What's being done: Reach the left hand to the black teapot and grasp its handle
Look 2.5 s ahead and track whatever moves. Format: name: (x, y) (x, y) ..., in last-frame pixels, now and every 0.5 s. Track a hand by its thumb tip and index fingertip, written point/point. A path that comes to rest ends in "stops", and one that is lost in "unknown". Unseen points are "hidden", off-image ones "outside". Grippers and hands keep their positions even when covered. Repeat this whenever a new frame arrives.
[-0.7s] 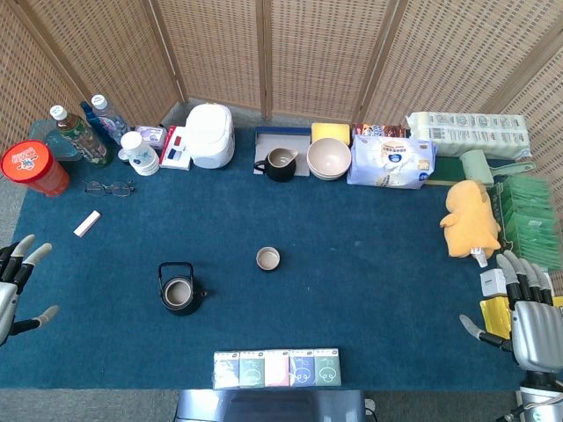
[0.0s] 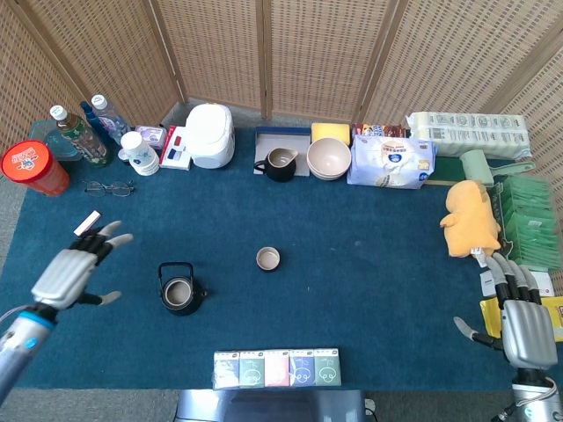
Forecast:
black teapot: (181, 291) (181, 291) (181, 291) (181, 291) (180, 286) (175, 260)
left robot hand: (120, 294)/(132, 236) (159, 288)/(174, 236) (175, 287)/(189, 244) (178, 281)/(181, 261) (178, 275)/(175, 263) (182, 262)/(178, 249)

